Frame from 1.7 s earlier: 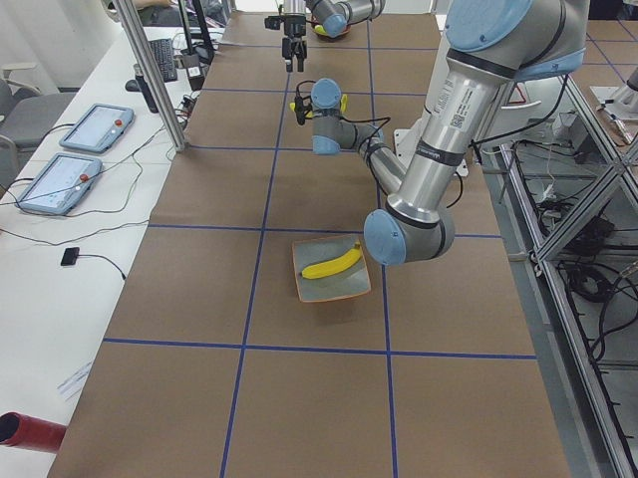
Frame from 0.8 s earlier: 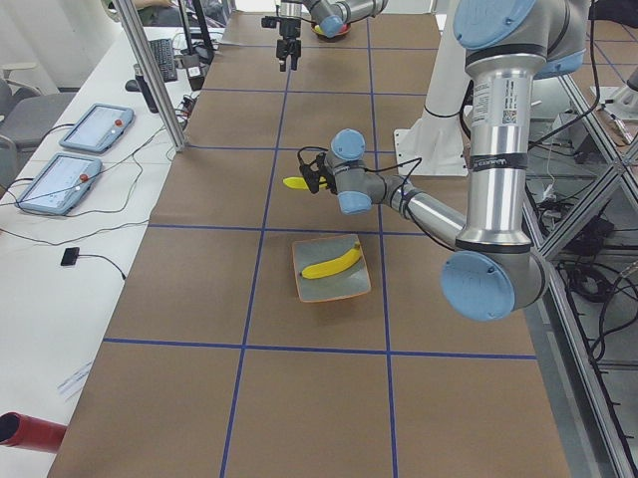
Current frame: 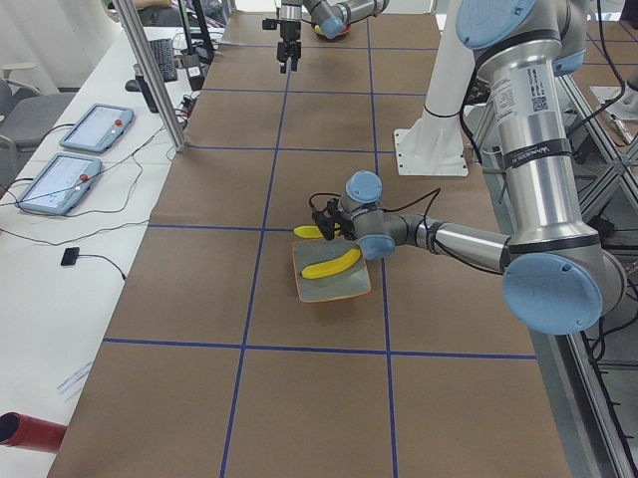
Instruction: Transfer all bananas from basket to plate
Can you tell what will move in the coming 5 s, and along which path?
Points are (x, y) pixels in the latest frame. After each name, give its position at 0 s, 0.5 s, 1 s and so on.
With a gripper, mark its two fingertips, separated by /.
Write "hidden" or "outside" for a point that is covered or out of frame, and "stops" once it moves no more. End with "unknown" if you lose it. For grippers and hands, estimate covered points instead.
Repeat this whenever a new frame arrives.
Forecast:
yellow banana: (324, 231) (323, 241) (324, 250) (327, 259) stops
robot's left gripper: (340, 233)/(334, 223) (338, 248)/(333, 238) (336, 254)/(328, 239) (325, 258)/(313, 232) (296, 265)/(288, 236) (270, 266)/(269, 238) (267, 259)/(267, 231) (267, 253)/(268, 226) (266, 249)/(268, 223) (266, 245)/(268, 219) (265, 242)/(267, 216)
robot's right gripper: (284, 74)/(294, 72) (284, 75)/(294, 73) (284, 75)/(293, 72) (282, 73)/(292, 71) (280, 60)/(287, 56) (288, 41)/(292, 33) (303, 15)/(302, 5) (319, 8)/outside (335, 9)/(330, 3) (348, 14)/(344, 9) (350, 14)/(347, 10)

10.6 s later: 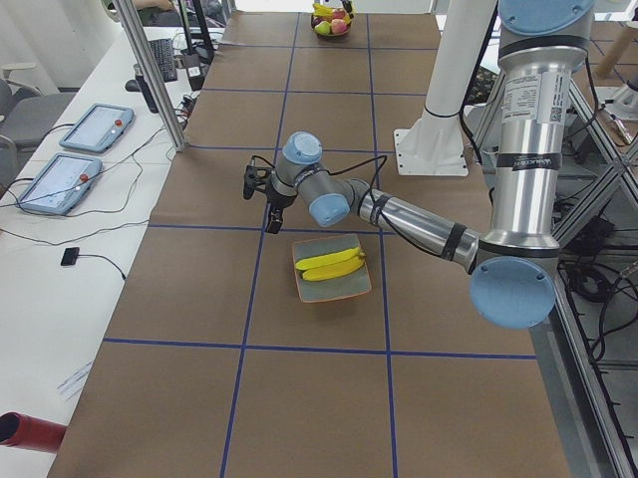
yellow banana: (343, 17) (340, 16) (338, 15) (331, 10) (323, 5) (302, 17) (281, 30) (275, 50) (283, 72) (290, 84) (299, 96)
robot's left gripper: (268, 231)/(270, 204) (268, 230)/(270, 204) (268, 232)/(271, 206) (269, 234)/(271, 208) (268, 238)/(270, 212) (268, 241)/(269, 215) (266, 239)/(268, 213) (260, 217)/(262, 191) (258, 195)/(257, 169) (266, 171)/(263, 145) (274, 156)/(272, 130)
robot's right gripper: (353, 19)/(352, 17) (351, 18)/(349, 16) (348, 15)/(346, 13) (345, 9)/(343, 6) outside outside (290, 18)/(288, 15) (290, 52)/(289, 49) (300, 76)/(300, 73) (309, 92)/(309, 89) (316, 100)/(316, 97)

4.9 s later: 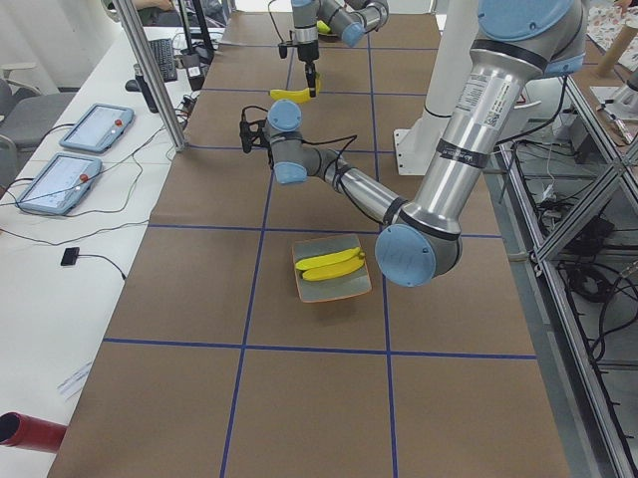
yellow banana: (297, 95) (309, 104) (314, 110) (315, 112) (316, 114) (316, 114) (316, 114) (315, 116) (315, 118) (313, 135) (314, 164)
robot's left gripper: (273, 158)/(270, 132) (285, 140)/(284, 115) (293, 132)/(293, 107) (303, 129)/(303, 104) (308, 131)/(308, 106) (310, 132)/(310, 109) (312, 129)/(312, 118) (313, 129)/(312, 118) (312, 133)/(311, 122) (308, 147)/(307, 135) (304, 186)/(303, 174)
robot's right gripper: (315, 99)/(315, 96) (325, 108)/(324, 105) (332, 116)/(330, 112) (332, 120)/(330, 117) (332, 120)/(330, 117) (332, 120)/(330, 117) (332, 120)/(330, 117) (331, 119)/(329, 114) (324, 108)/(323, 103) (307, 87)/(308, 83) (296, 78)/(300, 74)

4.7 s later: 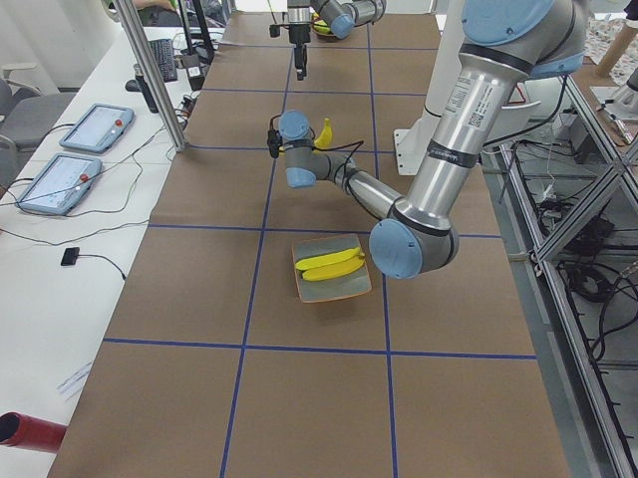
yellow banana: (312, 141) (315, 174) (318, 207) (322, 233) (328, 251) (333, 267) (332, 273) (331, 279) stops
robot's left gripper: (308, 157)/(306, 145) (305, 199)/(303, 187) (313, 228)/(311, 215) (320, 251)/(319, 237) (330, 278)/(329, 265) (330, 282)/(330, 268) (327, 289)/(327, 259) (314, 282)/(315, 252) (277, 270)/(277, 241) (253, 247)/(255, 220) (252, 227)/(255, 202)
robot's right gripper: (301, 82)/(304, 78) (296, 79)/(299, 75) (296, 83)/(299, 78) (296, 86)/(299, 80) (297, 88)/(299, 82) (296, 90)/(299, 83) (295, 89)/(298, 82) (288, 78)/(290, 71) (283, 51)/(284, 41) (285, 17)/(286, 6) outside

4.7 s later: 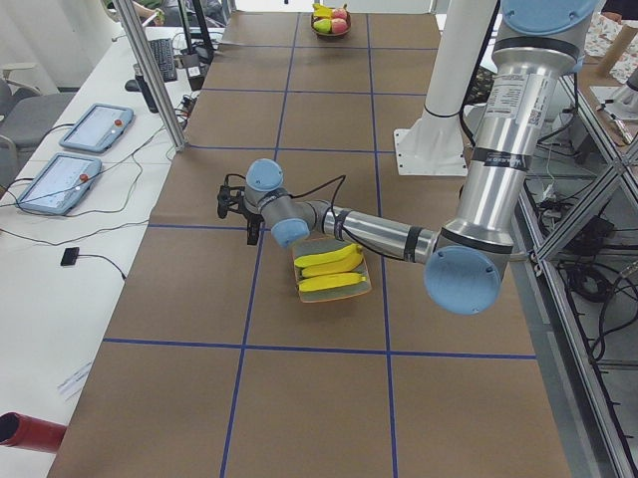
robot's left gripper: (251, 241)/(253, 214) (254, 221)/(256, 197) (257, 216)/(259, 192) (258, 216)/(261, 192) stops
robot's right gripper: (287, 7)/outside outside outside (314, 2)/outside (316, 3)/outside (315, 8)/outside (314, 11)/outside (316, 11)/outside (318, 12)/(320, 2) stops

